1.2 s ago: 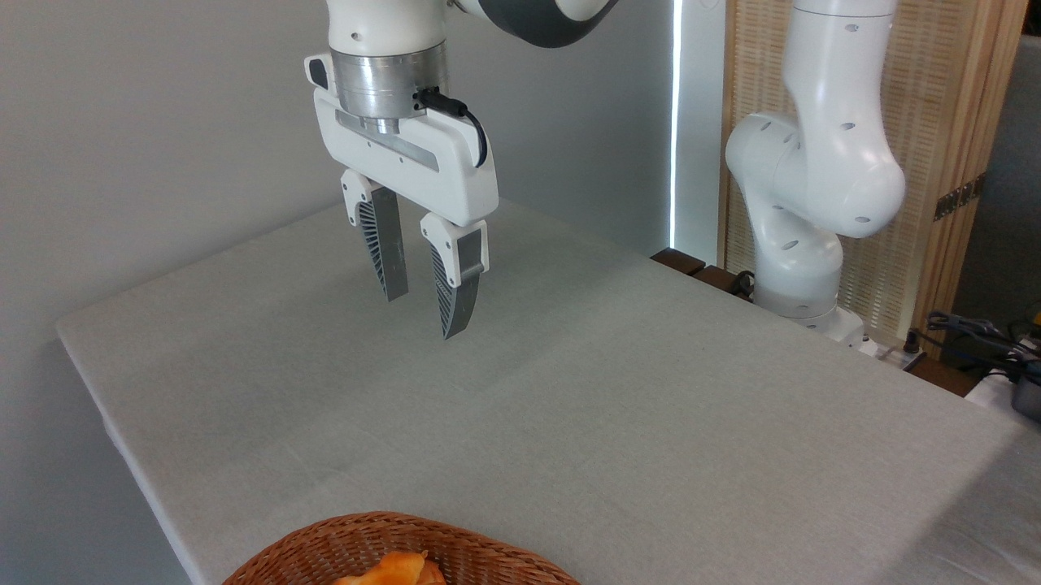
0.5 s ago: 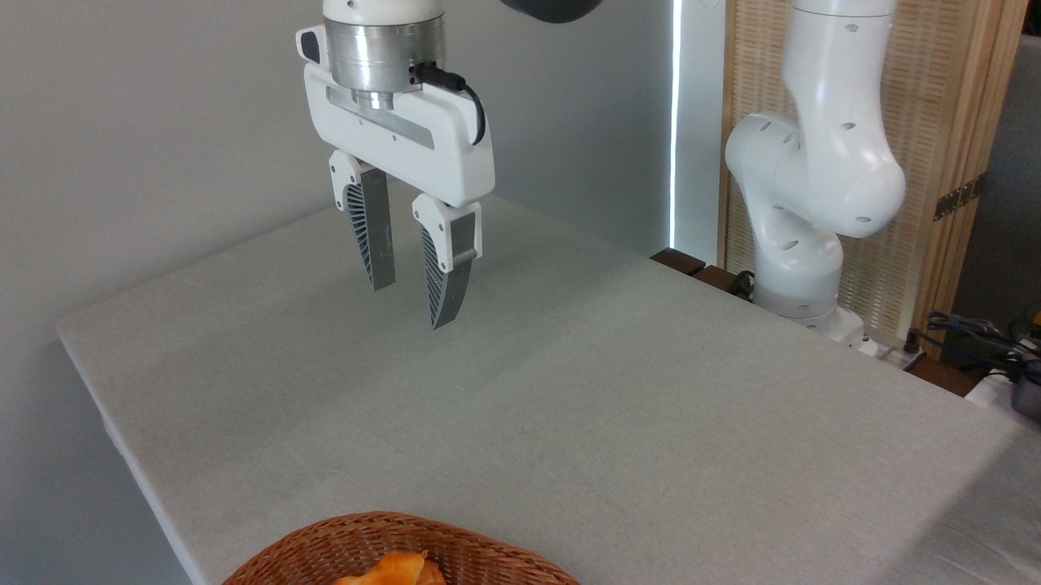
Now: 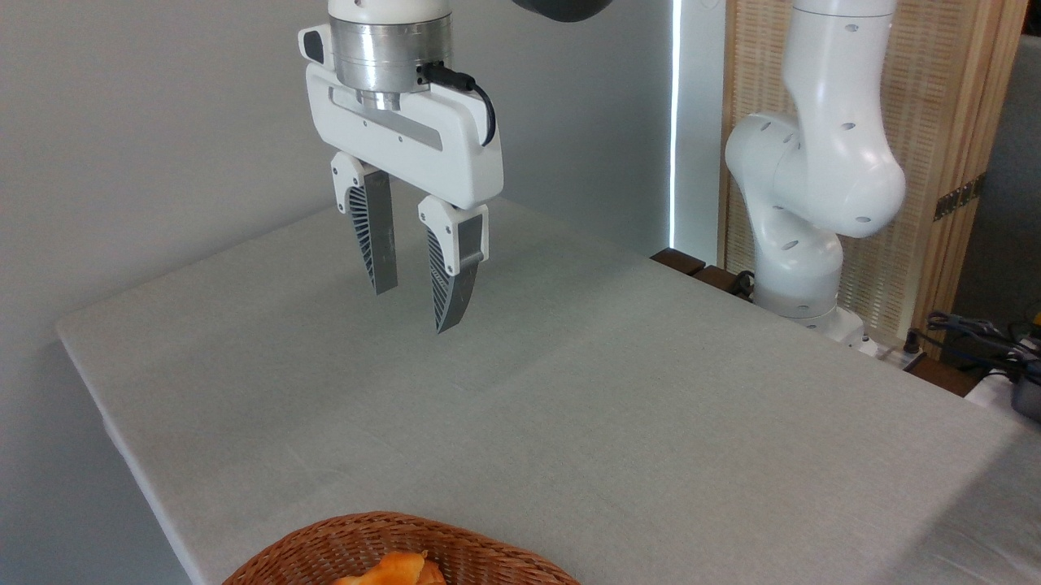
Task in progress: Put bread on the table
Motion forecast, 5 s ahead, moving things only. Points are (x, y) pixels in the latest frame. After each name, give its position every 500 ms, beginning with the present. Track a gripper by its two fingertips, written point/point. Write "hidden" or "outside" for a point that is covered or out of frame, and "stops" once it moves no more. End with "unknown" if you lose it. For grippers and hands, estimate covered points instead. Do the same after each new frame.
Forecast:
robot gripper: (385, 291)/(442, 332) (385, 294)/(441, 333) (385, 297)/(441, 336) (385, 299)/(442, 338) (372, 307)/(430, 348) (350, 321)/(408, 365) (329, 335)/(387, 382) (309, 474)/(379, 495) (294, 583)/(374, 583) (300, 583)/(379, 583) (306, 583)/(384, 583)

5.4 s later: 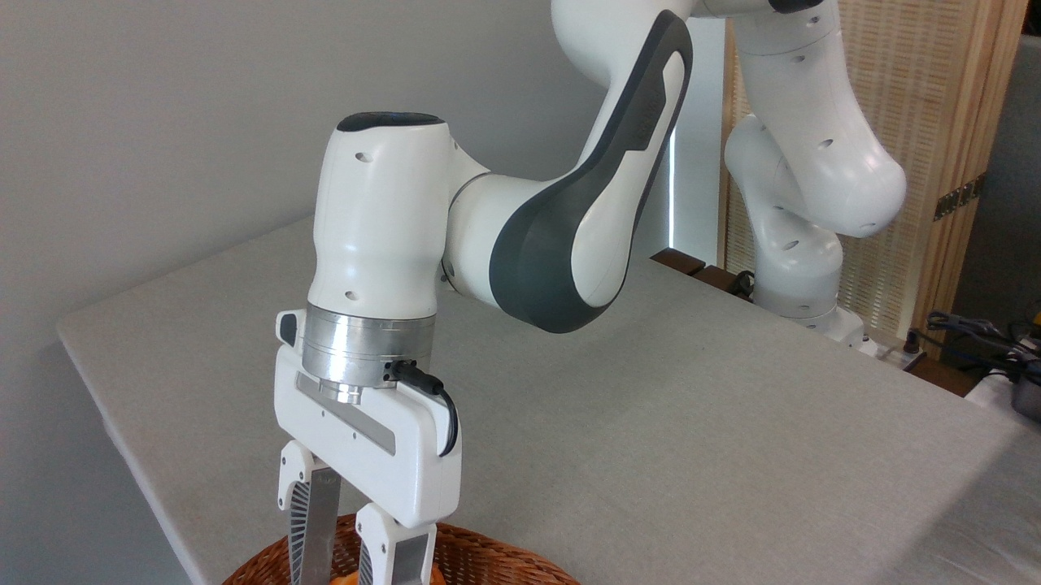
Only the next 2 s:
golden croissant bread: (381, 577) hidden hidden hidden (428, 361)
robot gripper: (311, 583)/(389, 583) (324, 583)/(364, 583) (355, 498)/(391, 505) (385, 412)/(419, 425) (416, 325)/(446, 345)

